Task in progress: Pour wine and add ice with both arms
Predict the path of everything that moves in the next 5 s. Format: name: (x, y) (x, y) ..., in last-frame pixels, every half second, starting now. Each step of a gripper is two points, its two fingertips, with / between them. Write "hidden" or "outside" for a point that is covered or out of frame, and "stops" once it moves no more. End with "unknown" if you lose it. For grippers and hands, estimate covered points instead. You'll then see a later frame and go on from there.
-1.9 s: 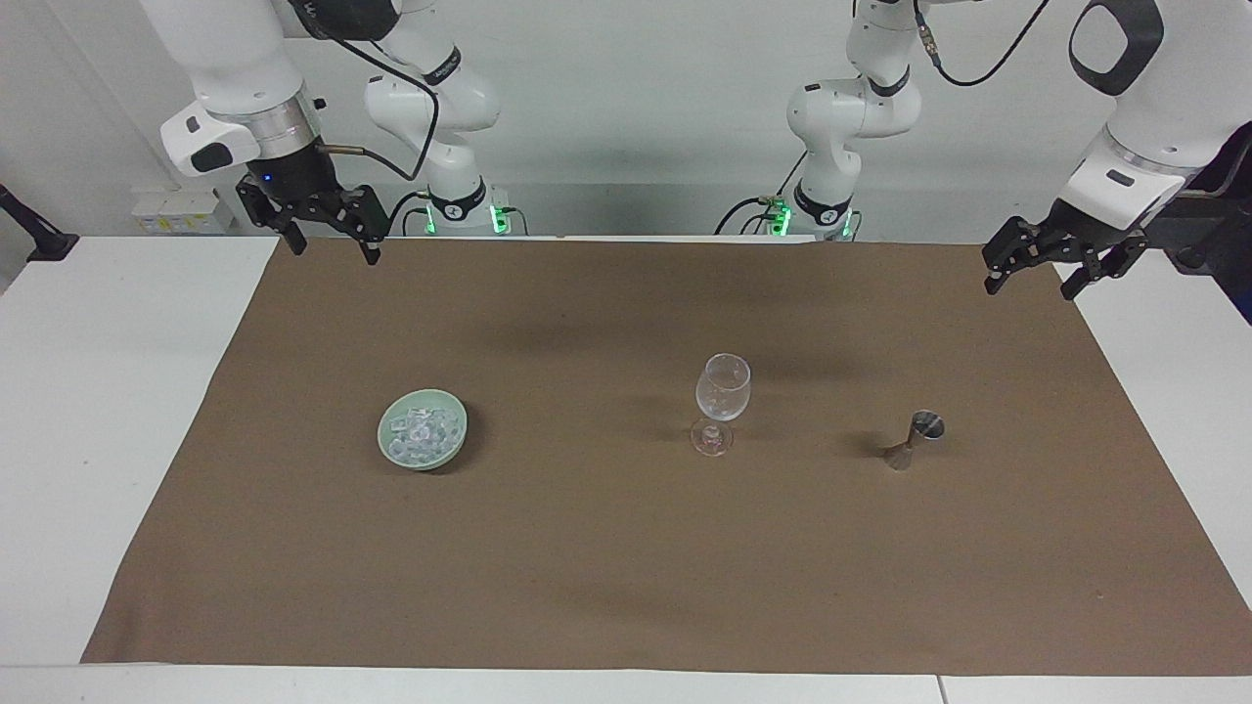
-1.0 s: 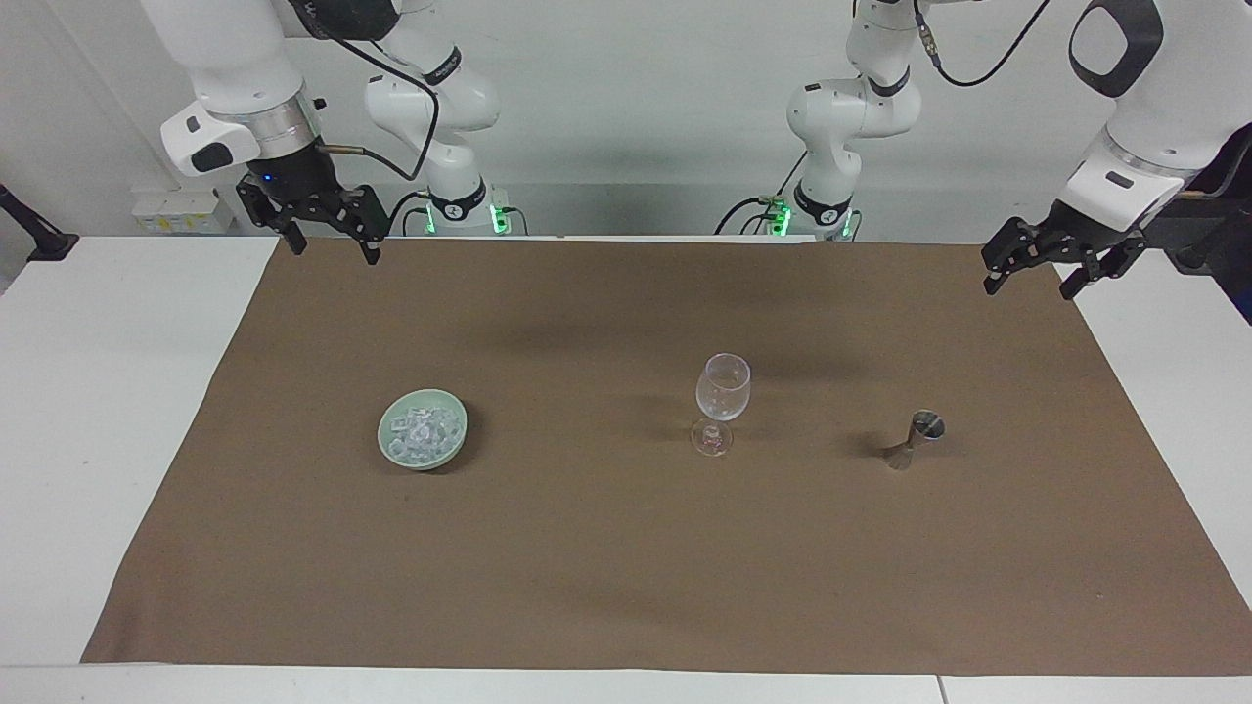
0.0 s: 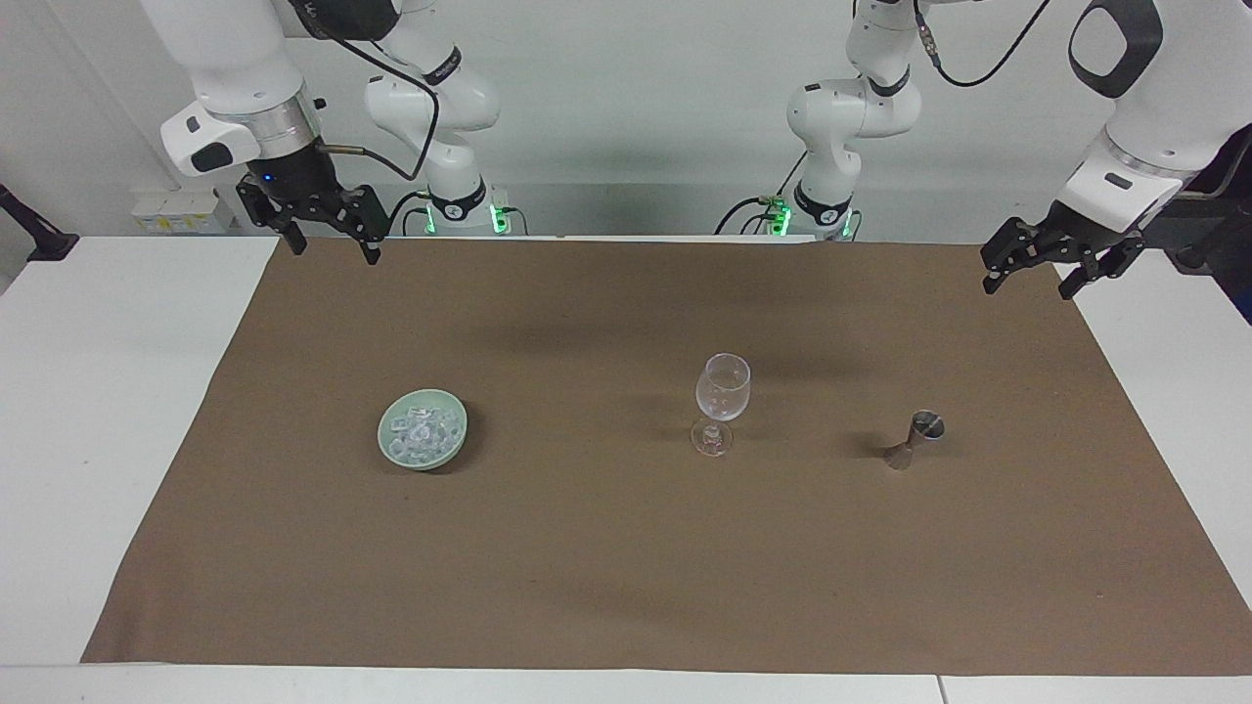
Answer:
robot's left gripper: (991, 288)/(1062, 293) (995, 294)/(1067, 301) (1011, 312)/(1080, 339) (1004, 345)/(1052, 396) (999, 369)/(1032, 424) (983, 392)/(1011, 446) (938, 408)/(960, 463) (914, 416)/(936, 469) (909, 417)/(931, 469) (898, 421)/(914, 465) (897, 423)/(913, 465)

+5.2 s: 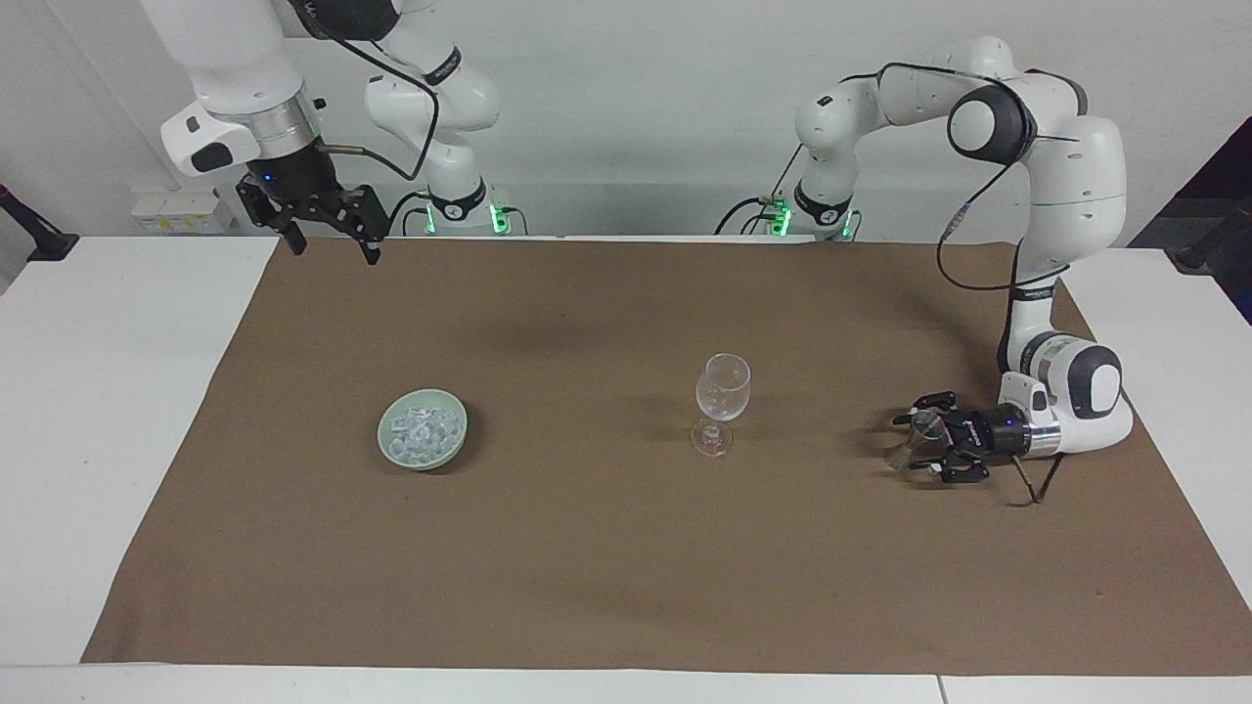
metal jigger: (914, 440) (914, 440) (914, 440) (913, 439) (922, 430) (900, 414) (853, 397) (813, 389) (790, 380) stops
robot's left gripper: (897, 424)/(913, 465) (899, 425)/(914, 463) (900, 432)/(911, 458) (901, 438)/(906, 452) (909, 431)/(915, 444) (897, 412)/(902, 424) (842, 397)/(845, 409) (797, 390)/(800, 402) (777, 382)/(780, 394) (785, 387)/(789, 399) (771, 386)/(774, 397)

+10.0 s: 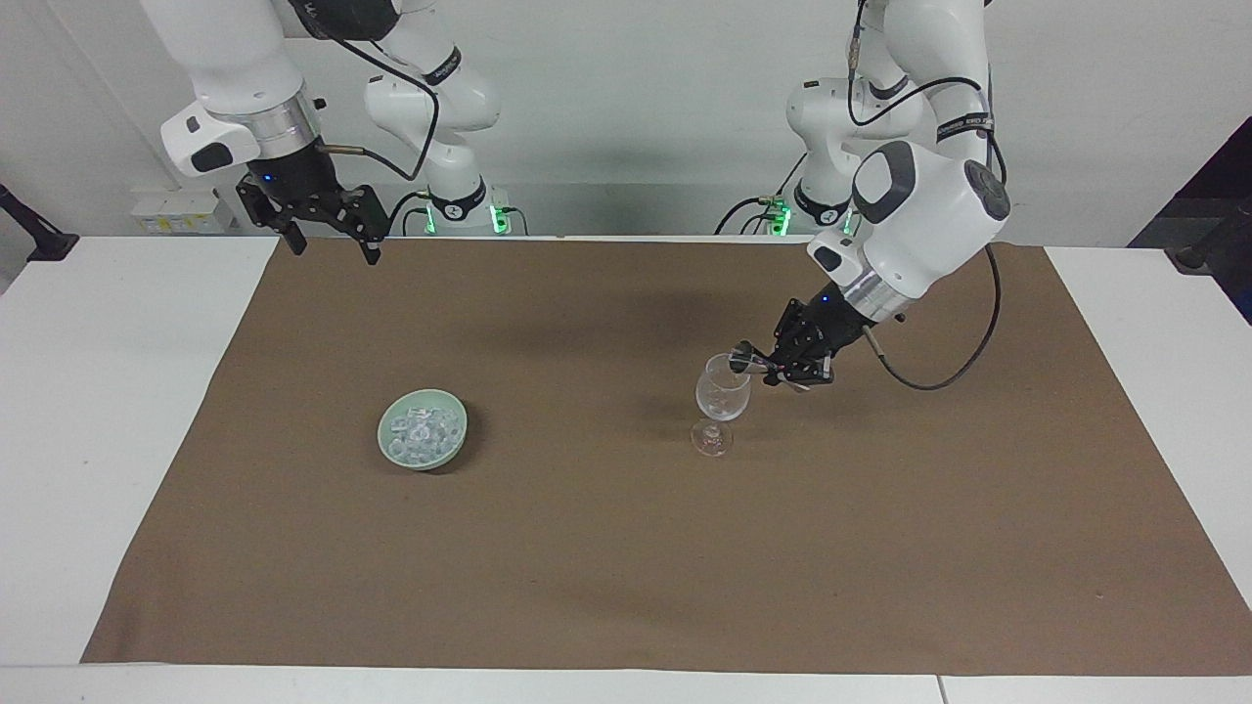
metal jigger: (769, 368) (761, 366) (767, 368) (775, 362) (776, 351) (776, 341) (776, 339) (778, 346) (813, 350) (872, 361) (926, 366)
robot's left gripper: (766, 371)/(769, 383) (759, 369)/(762, 380) (765, 370)/(768, 382) (775, 366)/(779, 378) (780, 358)/(785, 369) (780, 341)/(786, 352) (775, 337)/(781, 348) (781, 344)/(787, 355) (813, 346)/(821, 357) (869, 361)/(876, 374) (915, 368)/(919, 382)

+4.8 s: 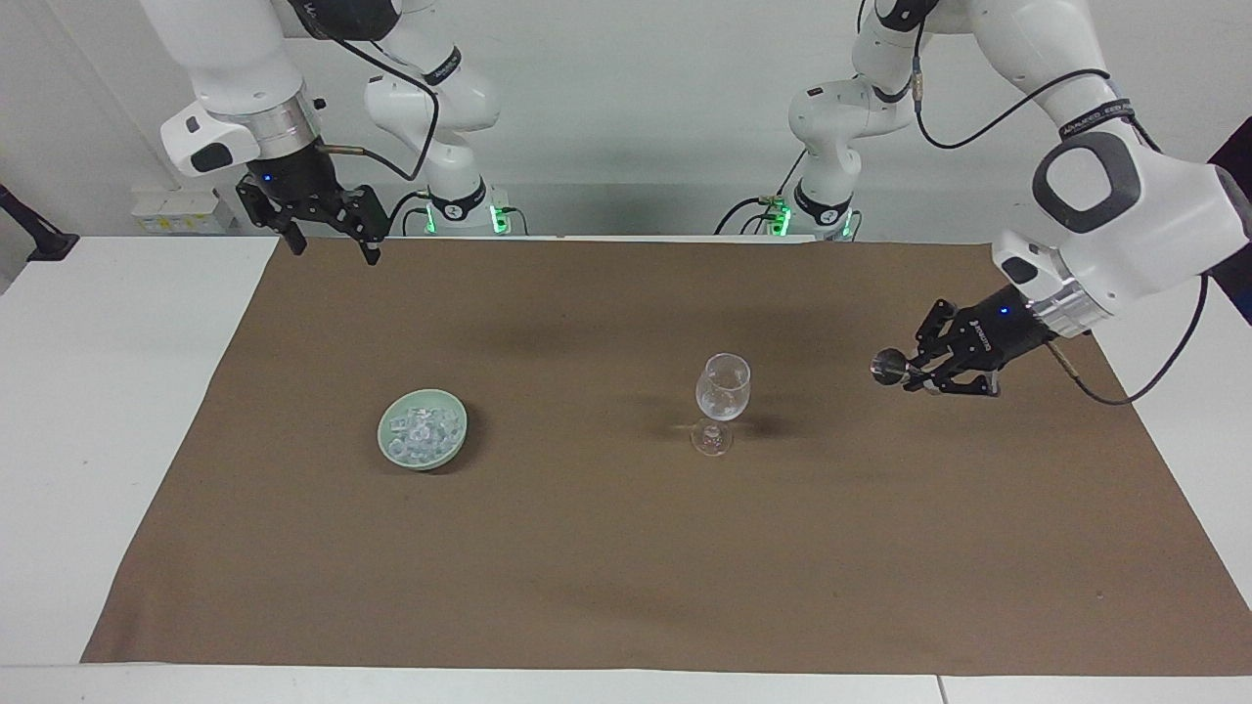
metal jigger: (906, 372) (947, 360) (941, 385) (930, 393) (937, 394) (943, 396) (941, 404) (943, 410) (946, 416) (951, 425) (954, 431)
robot's left gripper: (900, 373)/(906, 387) (931, 364)/(934, 377) (925, 385)/(928, 397) (916, 394)/(919, 405) (917, 394)/(920, 405) (927, 397)/(931, 408) (927, 406)/(931, 417) (929, 412)/(934, 423) (933, 418)/(938, 429) (936, 425)/(943, 436) (939, 433)/(946, 445)

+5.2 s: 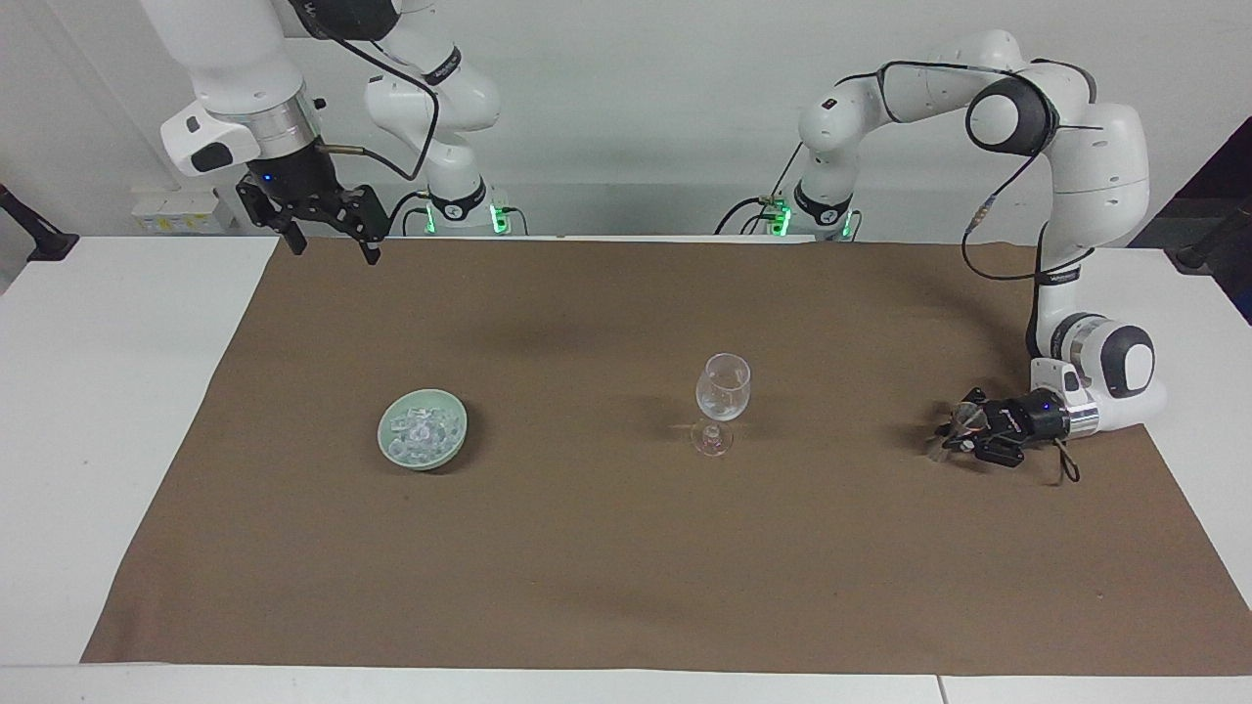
robot's left gripper: (939, 434)/(946, 445) (941, 429)/(955, 452) (977, 420)/(998, 447) (1012, 393)/(1032, 422) (1029, 360)/(1053, 393) (1015, 342)/(1051, 373) (988, 330)/(1034, 350) (986, 294)/(1053, 304) stops
robot's right gripper: (304, 250)/(372, 259) (304, 250)/(372, 259) (304, 250)/(372, 259) (304, 250)/(372, 259) (303, 250)/(372, 259) (306, 251)/(375, 260) (336, 314)/(401, 321) (386, 390)/(447, 392) (394, 434)/(448, 435) (408, 440)/(436, 440) (414, 436)/(428, 436)

